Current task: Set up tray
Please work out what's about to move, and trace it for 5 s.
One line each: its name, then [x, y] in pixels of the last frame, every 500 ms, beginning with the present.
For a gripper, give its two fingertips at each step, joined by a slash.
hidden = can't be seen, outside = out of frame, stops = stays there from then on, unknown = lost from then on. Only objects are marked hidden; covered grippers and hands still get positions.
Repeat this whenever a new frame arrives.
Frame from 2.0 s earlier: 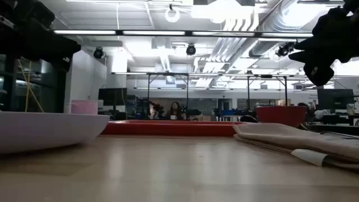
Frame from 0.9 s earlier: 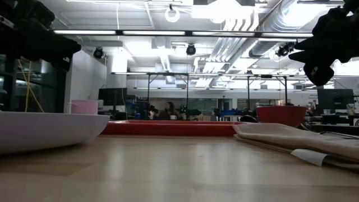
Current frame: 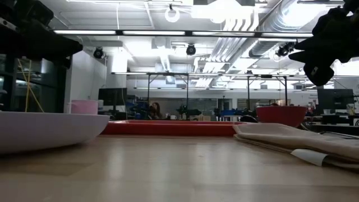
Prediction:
robot's left gripper: [82, 49]/[78, 46] [84, 35]/[80, 29] outside outside outside outside outside [111, 18]/[114, 17] [106, 48]/[109, 47] [95, 59]/[98, 58] [94, 66]/[97, 66]
robot's right gripper: [294, 48]/[291, 54] [294, 48]/[291, 54] [290, 47]/[287, 53] [285, 50]/[284, 55] stops

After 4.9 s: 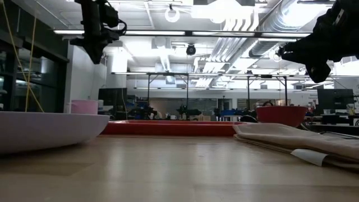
robot's left gripper: [94, 65]/[97, 64] [90, 71]/[93, 71] [90, 82]/[93, 82] [92, 83]/[94, 82] [90, 83]/[93, 83] [92, 84]/[95, 84] [92, 84]/[96, 84] [94, 82]/[98, 82] [95, 82]/[98, 82] [98, 81]/[102, 81] [105, 79]/[109, 78]

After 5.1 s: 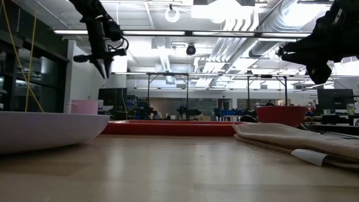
pink mug: [83, 113] [83, 113] [83, 113] [83, 113] [83, 113] [83, 113] [81, 112] [80, 112] [96, 101] [114, 92] [125, 99]
robot's left gripper: [104, 79]/[107, 78] [85, 93]/[89, 94] [87, 95]/[93, 95] [86, 95]/[99, 95] [92, 99]/[100, 100] [91, 101]/[96, 102] [92, 105]/[95, 105] [93, 105]/[94, 105] [104, 90]/[104, 90] [123, 80]/[123, 80] [129, 91]/[129, 91]

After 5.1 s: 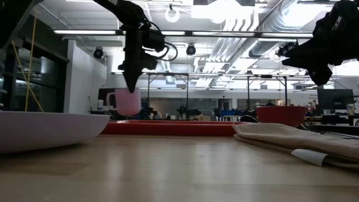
pink mug: [126, 102] [134, 102] [136, 105] [138, 109] [139, 111] stops
robot's left gripper: [132, 92]/[132, 92] [139, 92]/[139, 92] [140, 93]/[140, 93] [141, 102]/[141, 102] [143, 103]/[143, 103] [143, 103]/[143, 103] [143, 103]/[144, 103] [142, 103]/[144, 104] [142, 100]/[145, 101] [143, 81]/[147, 81] [152, 64]/[157, 62]

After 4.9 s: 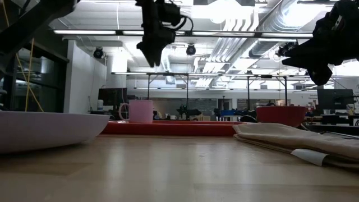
robot's left gripper: [151, 66]/[156, 65] [154, 62]/[160, 60] [159, 58]/[165, 53] [160, 34]/[167, 26] [159, 15]/[166, 2] [159, 12]/outside [145, 27]/[154, 16] [121, 52]/[128, 49] [91, 63]/[97, 64] [63, 65]/[70, 65] [48, 79]/[50, 78]

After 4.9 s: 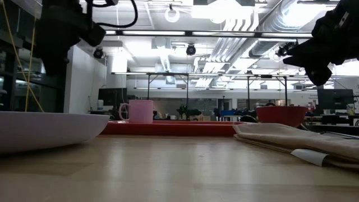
white plate: [31, 131] [31, 131] [31, 131] [31, 131] [31, 131] [31, 131] [30, 131] [31, 130] [35, 130] [43, 115] [58, 76]
robot's left gripper: [53, 77]/[56, 75] [32, 98]/[31, 96] [28, 110]/[26, 110] [29, 115]/[27, 115] [34, 117]/[32, 118] [20, 128]/[19, 129] [18, 128]/[17, 129] [15, 127]/[13, 129] [14, 127]/[13, 127] [14, 121]/[14, 121] [7, 104]/[7, 104]

